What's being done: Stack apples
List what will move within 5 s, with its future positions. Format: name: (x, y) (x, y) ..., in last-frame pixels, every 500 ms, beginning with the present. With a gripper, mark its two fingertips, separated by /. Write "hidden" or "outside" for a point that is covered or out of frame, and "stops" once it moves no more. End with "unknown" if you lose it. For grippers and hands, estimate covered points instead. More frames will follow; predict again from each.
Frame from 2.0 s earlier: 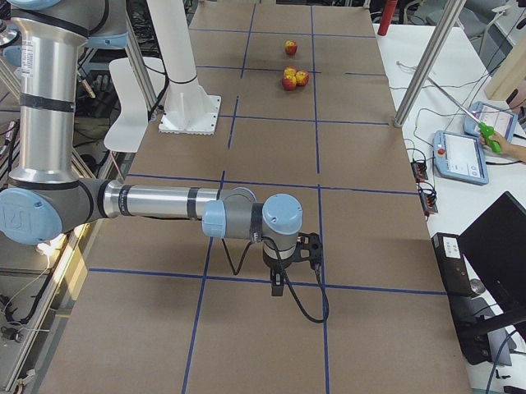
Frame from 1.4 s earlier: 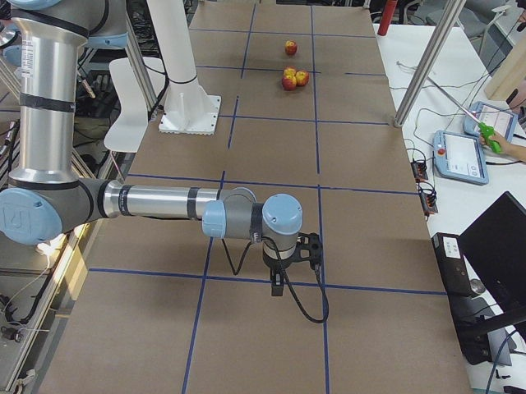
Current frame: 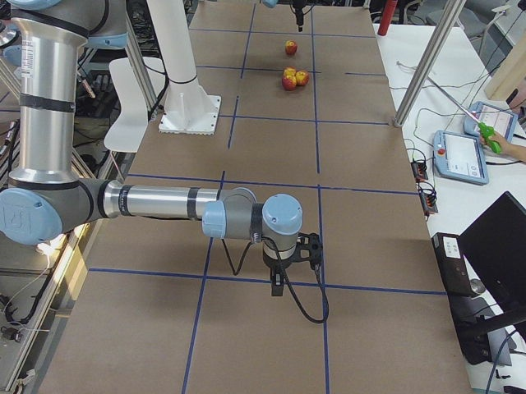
red-yellow apple: (291, 48) (291, 48) (291, 48) (291, 48) (293, 48) (298, 49) (298, 62) (296, 66) stops
robot's left gripper: (297, 31)/(299, 37) (294, 42)/(296, 49) (292, 46)/(294, 53) (289, 49)/(291, 57) (290, 52)/(292, 58) (297, 54)/(300, 59) (297, 66)/(300, 72) (294, 70)/(297, 76) stops

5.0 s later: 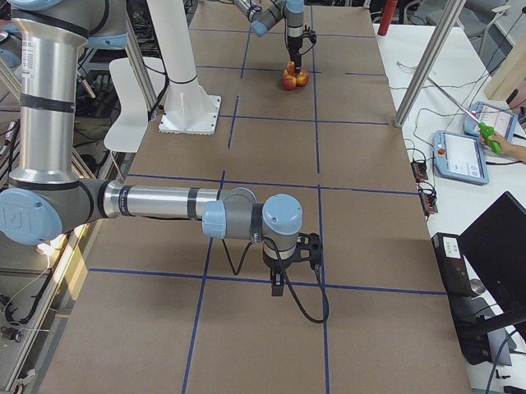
robot's left gripper: (292, 69)/(296, 77) (291, 66)/(295, 73) (299, 46)/(304, 53) (305, 22)/(305, 29) outside/(298, 6) outside outside stops

